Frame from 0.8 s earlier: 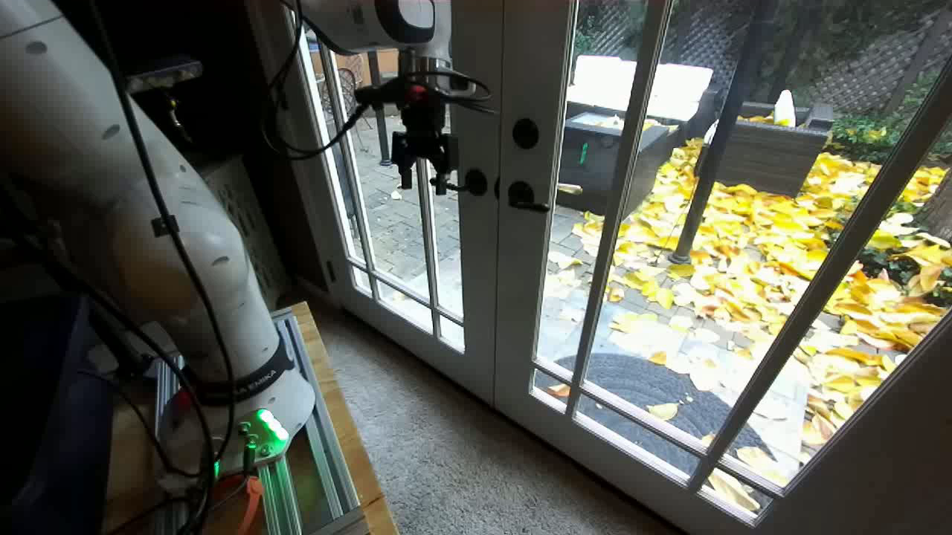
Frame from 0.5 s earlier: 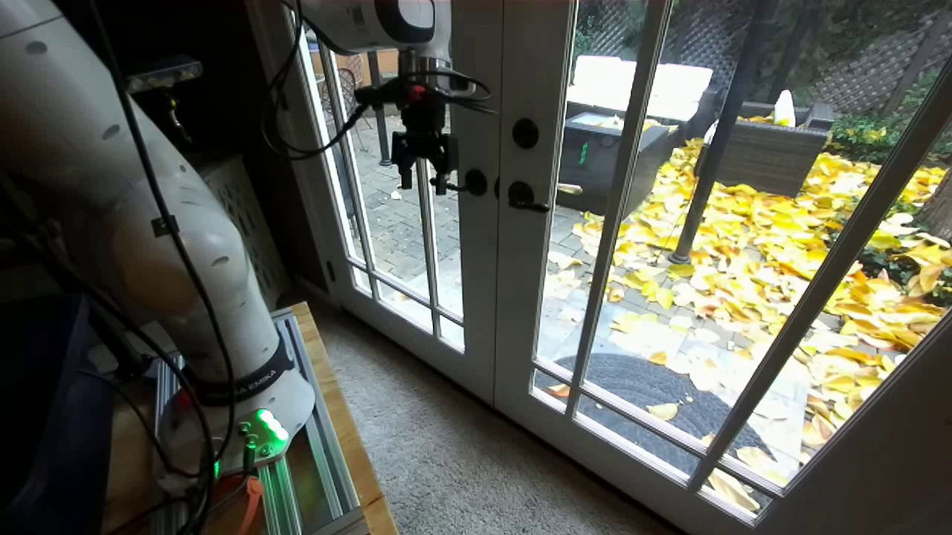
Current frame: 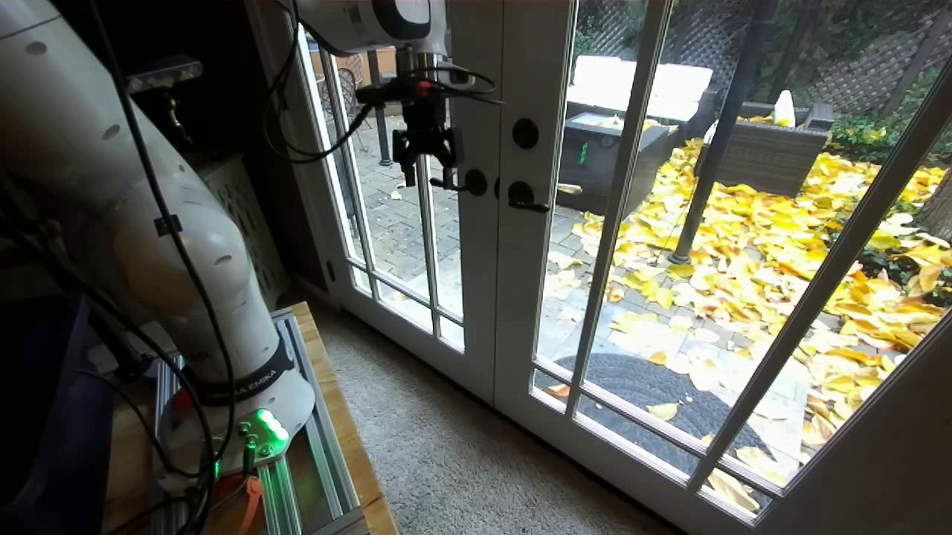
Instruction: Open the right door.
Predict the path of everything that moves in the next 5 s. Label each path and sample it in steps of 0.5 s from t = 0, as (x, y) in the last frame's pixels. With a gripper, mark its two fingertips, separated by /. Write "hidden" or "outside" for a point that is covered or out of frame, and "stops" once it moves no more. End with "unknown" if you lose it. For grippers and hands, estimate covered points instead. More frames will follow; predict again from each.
gripper: (450, 187)/(416, 185) (482, 164)/(437, 168) (533, 164)/(483, 173) (528, 194)/(481, 187) (529, 223)/(488, 199) (529, 236)/(494, 205) (535, 221)/(505, 189) (540, 223)/(523, 186) (537, 224)/(532, 203) (543, 224)/(541, 203) (543, 218)/(543, 208)

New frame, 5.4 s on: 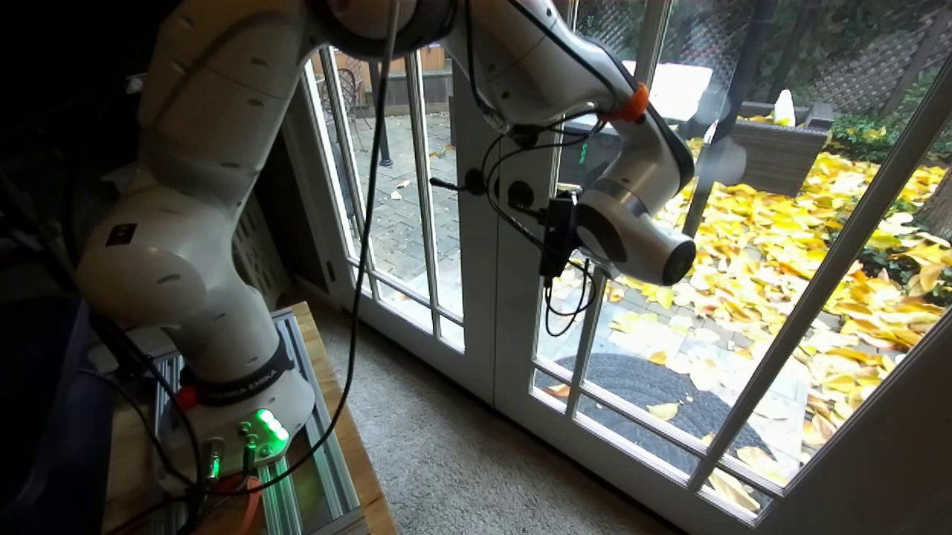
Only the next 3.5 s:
white glass-paned door: (693, 250) (693, 250) (691, 252) (687, 256) (678, 263) stops
gripper: (540, 223)/(542, 213) (535, 233)/(539, 224) (521, 245)/(527, 237) (515, 252)/(521, 244) (515, 274)/(523, 256) (525, 279)/(529, 235) (517, 244)/(502, 193) (471, 220)/(436, 176)

